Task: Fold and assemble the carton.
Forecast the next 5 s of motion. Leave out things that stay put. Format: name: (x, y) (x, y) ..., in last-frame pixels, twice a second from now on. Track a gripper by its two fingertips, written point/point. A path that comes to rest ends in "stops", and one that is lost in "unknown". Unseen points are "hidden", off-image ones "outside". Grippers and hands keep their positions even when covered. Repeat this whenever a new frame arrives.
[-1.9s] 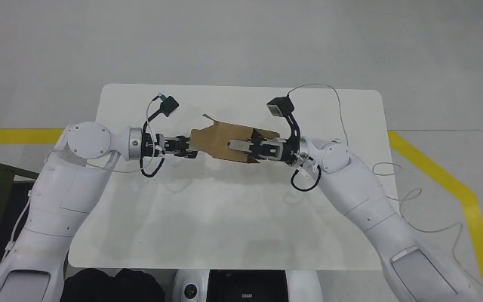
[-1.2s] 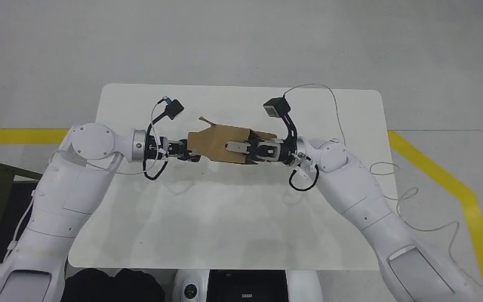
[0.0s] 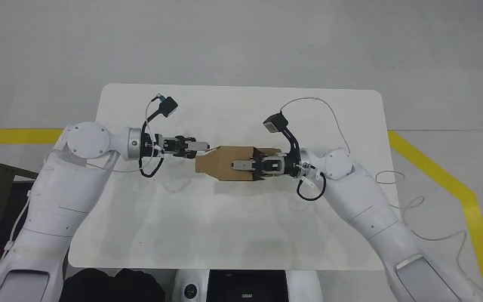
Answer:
brown cardboard carton: (237, 162) (232, 164) (238, 159) (247, 155) (246, 154) (240, 155) (236, 154) stops
robot's left gripper: (197, 149)/(208, 147) (201, 155)/(213, 153) (201, 154)/(213, 153) (195, 146)/(205, 143) (193, 153)/(210, 151) (195, 155)/(211, 152) (198, 155)/(211, 153) (203, 156)/(215, 152) (204, 156)/(216, 152) (207, 158)/(218, 154) (205, 156)/(212, 149)
robot's right gripper: (231, 165)/(231, 165) (226, 166)/(226, 166) (227, 162)/(227, 162) (244, 155)/(244, 155) (237, 155)/(237, 155) (229, 157)/(229, 157) (226, 154)/(225, 154) stops

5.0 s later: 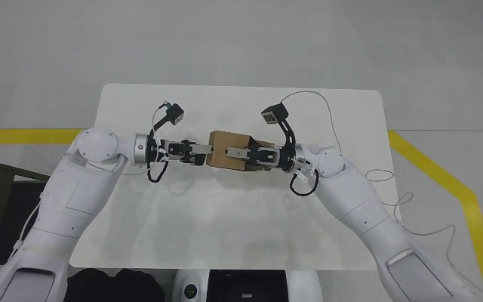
brown cardboard carton: (235, 151) (235, 151) (235, 152) (242, 158) stops
robot's left gripper: (205, 156)/(212, 149) (209, 158)/(216, 150) (210, 159)/(217, 151) (199, 148)/(208, 145) (193, 133)/(205, 144) (193, 132)/(207, 146) (193, 132)/(207, 146) (194, 131)/(207, 146) (194, 125)/(207, 160) (207, 140)/(217, 186) (213, 145)/(223, 189)
robot's right gripper: (225, 151)/(225, 151) (224, 151)/(224, 151) (224, 152)/(224, 152) (229, 160)/(229, 160) (227, 159)/(227, 159) (227, 158)/(230, 161) (236, 157)/(239, 158) (249, 151)/(251, 151) (254, 150)/(254, 150) (254, 151)/(254, 150) (262, 163)/(262, 163)

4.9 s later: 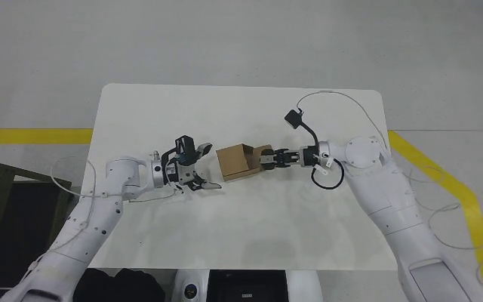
robot's left gripper: (211, 145)/(220, 189) (217, 143)/(230, 183) (222, 145)/(234, 185) (224, 147)/(235, 187) (225, 148)/(235, 188) stops
robot's right gripper: (259, 160)/(259, 160) (262, 174)/(262, 174) (252, 174)/(252, 174) (240, 174)/(240, 174) (239, 171)/(239, 171) (255, 166)/(255, 166) (247, 167)/(247, 167) (239, 171)/(240, 171) (257, 163)/(257, 163) (272, 166)/(278, 168) (264, 167)/(271, 169)

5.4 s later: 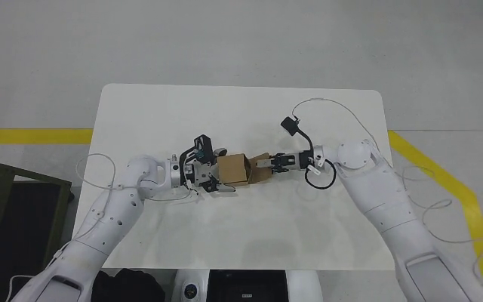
brown cardboard carton: (241, 169) (236, 172) (233, 175) stops
robot's left gripper: (226, 152)/(234, 192) (227, 154)/(235, 194) (226, 155)/(234, 196) (226, 155)/(234, 196) (226, 155)/(234, 195) (227, 155)/(234, 196) (226, 156)/(234, 197) (227, 156)/(234, 196) (227, 156)/(235, 196) (221, 150)/(230, 189) (195, 126)/(211, 160)
robot's right gripper: (256, 164)/(261, 166) (244, 168)/(249, 170) (245, 173)/(247, 175) (247, 175)/(250, 177) (247, 176)/(250, 177) (243, 175)/(246, 176) (243, 173)/(249, 175) (250, 181)/(250, 181) (245, 181)/(245, 181) (251, 174)/(252, 174) (259, 161)/(263, 159)

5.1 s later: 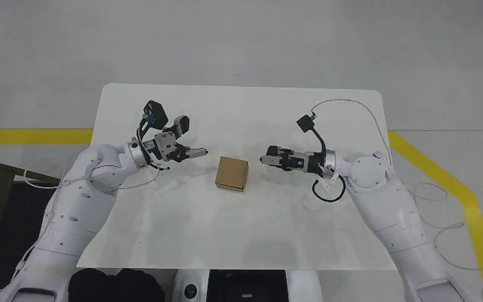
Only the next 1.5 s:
robot's left gripper: (188, 120)/(207, 153) (168, 105)/(193, 134) (155, 92)/(182, 120) (155, 92)/(182, 120)
robot's right gripper: (261, 160)/(266, 155) (275, 148)/(287, 126) (285, 135)/(304, 110) (285, 135)/(304, 110)

